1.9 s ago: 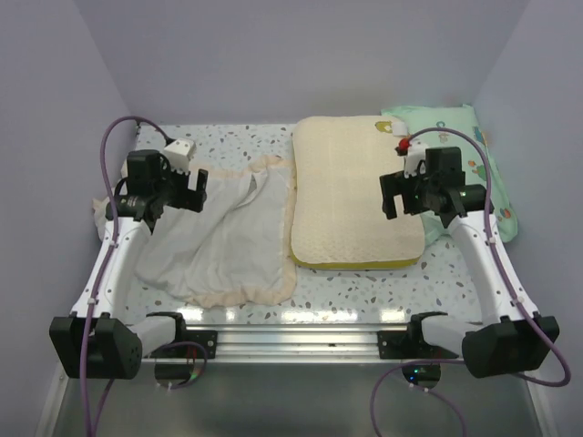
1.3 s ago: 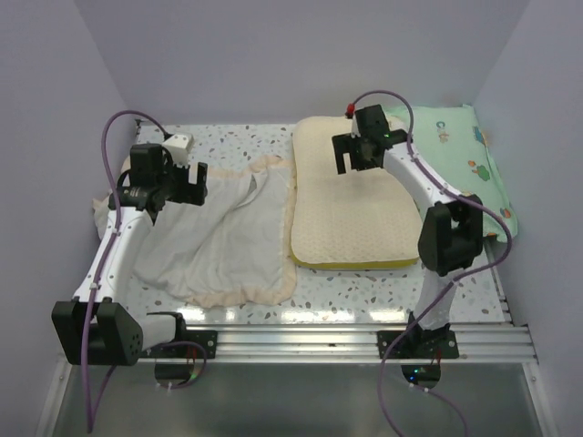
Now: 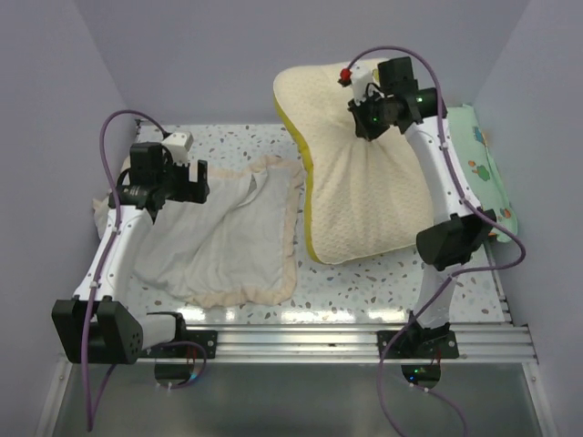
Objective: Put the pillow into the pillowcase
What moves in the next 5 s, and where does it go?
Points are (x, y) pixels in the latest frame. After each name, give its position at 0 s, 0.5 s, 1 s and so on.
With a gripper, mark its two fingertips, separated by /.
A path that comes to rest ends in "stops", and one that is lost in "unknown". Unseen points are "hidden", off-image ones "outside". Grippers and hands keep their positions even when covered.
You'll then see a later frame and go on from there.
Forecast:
cream pillow with yellow edge: (362, 164) (420, 148) (426, 188) (428, 208) stops
white ruffled pillowcase: (210, 228) (210, 228) (210, 228) (210, 228) (210, 228) (213, 224) (217, 220) stops
robot's left gripper: (178, 185)/(209, 190) (181, 183)/(212, 190) (183, 190)/(213, 198) (192, 170)/(216, 177) (196, 184)/(207, 187) (206, 165)/(206, 165) (183, 154)/(200, 158) (224, 203)/(236, 209) (235, 224)/(239, 226) (230, 218)/(230, 218) (206, 216)/(211, 218)
robot's right gripper: (359, 132)/(360, 132) (403, 132)/(403, 132) (405, 203)/(401, 185) (341, 177)/(353, 149) (277, 211)/(288, 200) (274, 224)/(283, 216) (299, 227)/(308, 219) (281, 224)/(289, 219) (288, 244)/(296, 240) stops

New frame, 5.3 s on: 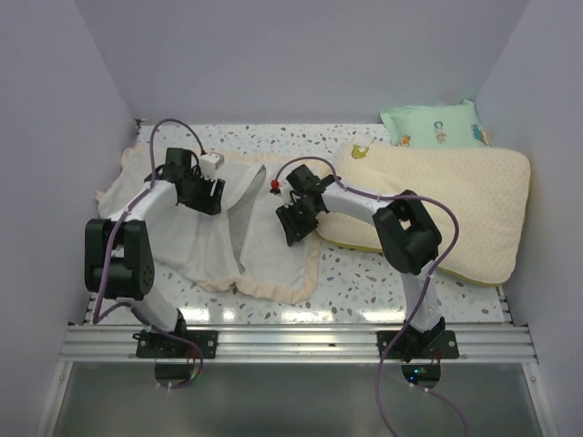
cream pillow with yellow edge: (428, 208) (428, 208) (428, 208) (428, 208) (428, 208) (428, 208) (428, 208) (415, 203) (379, 216) (353, 245) (342, 241)
robot's left gripper: (204, 204)/(221, 211) (218, 199)/(238, 211) (204, 199)/(218, 208) (216, 204)/(219, 206) (223, 187)/(223, 187) (234, 202)/(234, 202) (235, 205)/(235, 205) (225, 202)/(225, 202) (232, 195)/(232, 195) (238, 196)/(238, 196) (240, 203)/(240, 203)
robot's right gripper: (289, 244)/(297, 239) (289, 244)/(297, 239) (290, 242)/(298, 237) (290, 242)/(298, 237) (292, 236)/(304, 227) (356, 171)/(374, 145) (375, 214)/(381, 188) (379, 191)/(379, 190) (332, 215)/(332, 214) (312, 253)/(312, 252) (296, 242)/(296, 241)

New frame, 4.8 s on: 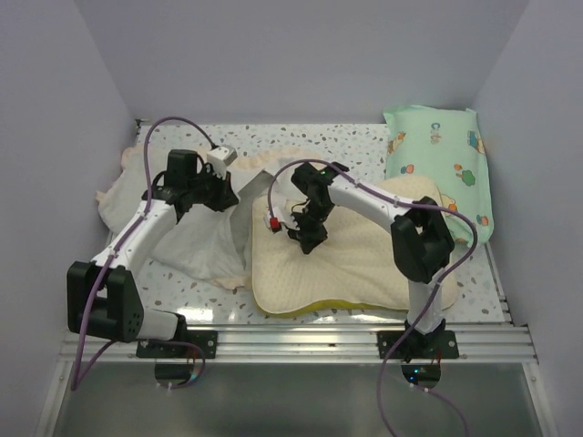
cream pillow with yellow edge: (350, 246) (330, 233) (337, 220) (337, 224) (330, 232) (330, 250) (327, 266) (324, 271) stops
white ruffled pillowcase: (217, 216) (213, 211) (213, 211) (213, 211) (213, 213) (212, 225) (210, 239) (208, 244) stops
robot's left gripper: (238, 200)/(238, 200) (240, 205)/(240, 205) (240, 207)/(240, 207) (243, 204)/(243, 204) (246, 191)/(246, 191) (247, 195)/(247, 195) (252, 206)/(252, 206) (239, 218)/(248, 225) (225, 167)/(242, 174) (232, 197)/(240, 200) (253, 188)/(253, 188)
robot's right gripper: (304, 251)/(304, 250) (286, 229)/(286, 228) (301, 213)/(300, 212) (298, 201)/(298, 200) (287, 211)/(288, 210) (278, 242)/(278, 241) (270, 265)/(270, 264) (269, 268)/(268, 267) stops

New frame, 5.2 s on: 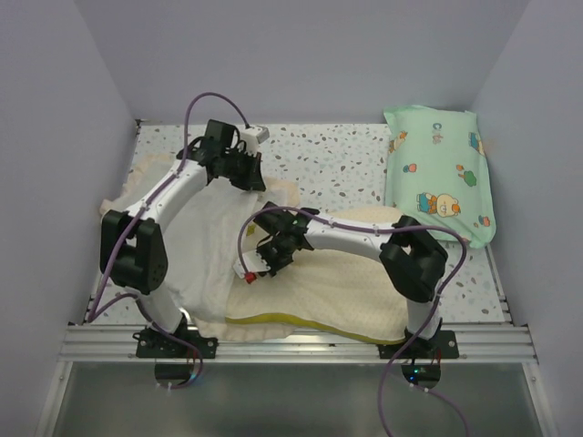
cream pillow with yellow edge: (322, 271) (307, 257) (301, 239) (301, 239) (301, 239) (301, 237) (303, 222) (297, 217) (295, 219) (296, 224) (251, 217)
white ruffled pillowcase: (208, 244) (217, 213) (230, 185) (231, 183) (230, 183) (230, 182) (230, 179) (224, 178) (218, 179) (214, 180) (249, 179)
robot's left gripper: (266, 189)/(266, 189) (290, 172)/(290, 172) (213, 121)/(235, 124) (197, 198)/(218, 212) (207, 202)/(217, 210) (221, 212)/(221, 212) (237, 223)/(237, 223) (248, 216)/(248, 216) (234, 221)/(241, 230) (212, 205)/(227, 211) (239, 174)/(251, 177)
robot's right gripper: (267, 270)/(266, 269) (264, 227)/(264, 226) (269, 205)/(270, 180) (261, 217)/(272, 194) (253, 238)/(262, 226) (254, 229)/(255, 229) (248, 208)/(248, 208) (250, 189)/(251, 189) (244, 209)/(260, 202) (308, 167)/(318, 161) (282, 245)/(288, 241)

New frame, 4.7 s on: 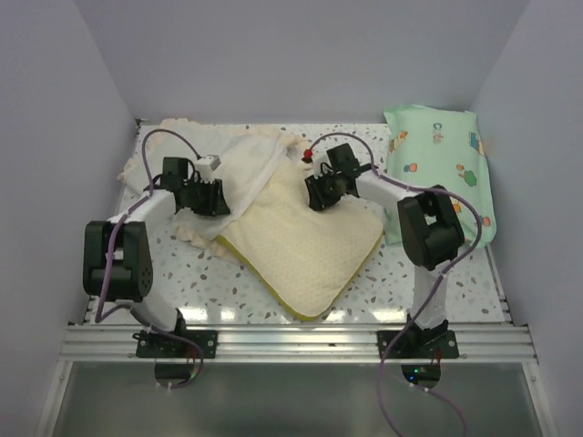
cream pillow with yellow edge: (294, 229) (212, 206) (210, 209) (210, 209) (208, 209) (208, 204) (216, 196) (222, 197) (231, 200) (231, 200) (236, 199)
white ruffled pillowcase: (213, 180) (281, 178) (281, 178) (281, 178) (281, 178) (276, 177) (292, 178) (295, 180) (307, 177) stops
robot's left gripper: (220, 209)/(230, 211) (243, 139)/(261, 147) (233, 187)/(247, 214) (262, 209)/(270, 238) (271, 214)/(272, 217) (267, 189)/(267, 189) (271, 173)/(271, 173) (276, 167)/(276, 167) (268, 183)/(286, 185) (262, 207)/(277, 233) (277, 203)/(277, 203)
robot's right gripper: (309, 210)/(315, 206) (242, 250)/(247, 243) (308, 199)/(325, 191) (313, 214)/(326, 207) (313, 207)/(313, 207) (292, 200)/(292, 199) (268, 203)/(268, 203) (250, 212)/(251, 212) (292, 209)/(292, 208) (309, 211)/(309, 211) (298, 213)/(299, 213)

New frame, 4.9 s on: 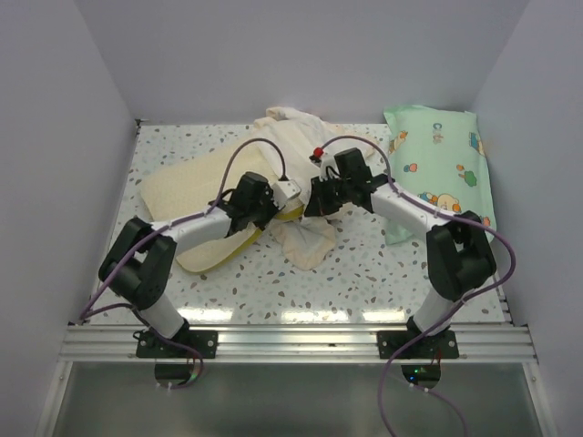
cream pillow with yellow edge: (233, 200) (246, 196) (255, 197) (257, 198) (262, 203) (267, 225) (277, 238) (282, 244) (283, 240) (277, 222) (265, 230)
white ruffled pillowcase: (308, 177) (315, 179) (322, 183) (325, 188) (327, 193) (329, 225) (337, 237) (341, 241) (340, 234) (325, 218) (309, 217)
robot's left gripper: (272, 214)/(272, 214) (279, 166)/(279, 166) (277, 205)/(287, 206) (224, 159)/(246, 176) (218, 154)/(237, 167) (246, 188)/(246, 188) (256, 201)/(256, 201) (261, 202)/(261, 202) (264, 199)/(264, 199) (263, 173)/(264, 174) (240, 180)/(240, 180)
robot's right gripper: (305, 214)/(305, 214) (261, 192)/(261, 192) (266, 223)/(276, 215) (306, 164)/(321, 153) (303, 212)/(314, 203) (302, 215)/(314, 204) (294, 157)/(316, 145) (298, 179)/(303, 177) (281, 162)/(282, 161) (241, 148)/(242, 148) (219, 165)/(223, 163)

